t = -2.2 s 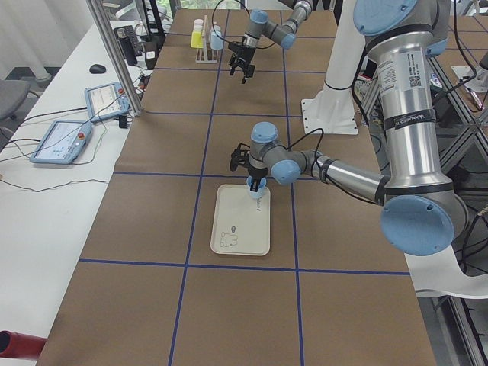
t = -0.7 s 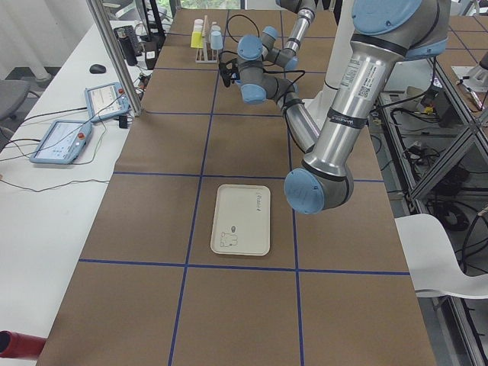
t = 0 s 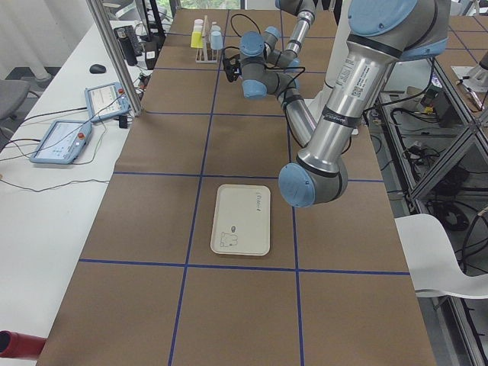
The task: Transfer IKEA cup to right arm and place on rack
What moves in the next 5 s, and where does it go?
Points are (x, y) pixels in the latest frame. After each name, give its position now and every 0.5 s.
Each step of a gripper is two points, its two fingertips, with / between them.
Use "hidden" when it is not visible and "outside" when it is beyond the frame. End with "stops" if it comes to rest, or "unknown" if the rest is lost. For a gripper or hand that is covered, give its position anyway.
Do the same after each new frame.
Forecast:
light blue IKEA cup: hidden hidden hidden hidden hidden (241, 78) (239, 69) (235, 52) (232, 36) (231, 20) (228, 12)
robot's left gripper: (249, 80)/(249, 79) (249, 79)/(249, 79) (249, 81)/(249, 80) (247, 81)/(247, 80) (247, 81)/(247, 80) (248, 86)/(244, 72) (242, 102)/(238, 83) (232, 127)/(230, 110) (222, 152)/(225, 137) stops
robot's right gripper: (253, 87)/(237, 81) (255, 86)/(239, 80) (255, 85)/(239, 79) (255, 85)/(239, 78) (252, 85)/(239, 79) (249, 87)/(238, 82) (242, 86)/(231, 80) (240, 61)/(230, 53) (241, 37)/(231, 29) (240, 17)/(230, 11) (236, 10)/(226, 7)

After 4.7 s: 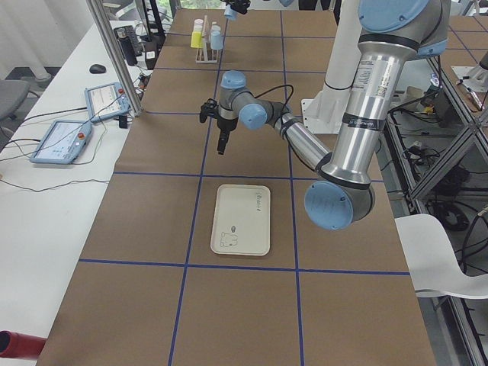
light blue IKEA cup: (230, 12) (226, 11) (221, 10) (217, 12) (214, 16) (213, 18) stops
robot's right gripper: (238, 11)/(228, 7) (234, 6)/(224, 4) (229, 7)/(219, 5) (221, 12)/(212, 11) (217, 12)/(208, 13) (214, 15)/(206, 16) (214, 15)/(205, 16) (215, 15)/(205, 16) (215, 15)/(204, 15) (218, 14)/(206, 13) (230, 17)/(217, 12)

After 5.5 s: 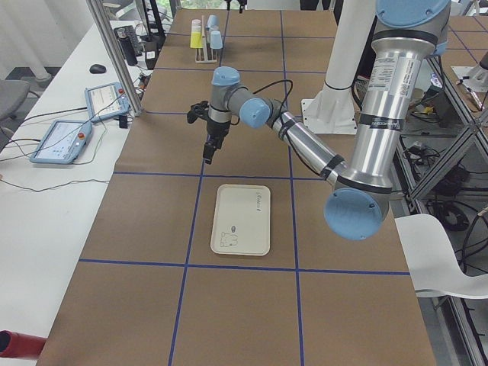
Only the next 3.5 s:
robot's left gripper: (208, 164)/(218, 150) (199, 192)/(212, 176) (211, 228)/(222, 207) (221, 255)/(231, 230) (226, 259)/(235, 232) (227, 259)/(236, 232) (229, 260)/(238, 233) (232, 262)/(241, 235)
robot's right gripper: (242, 16)/(231, 13) (250, 15)/(243, 12) (252, 14)/(249, 7) (253, 10)/(251, 4) stops

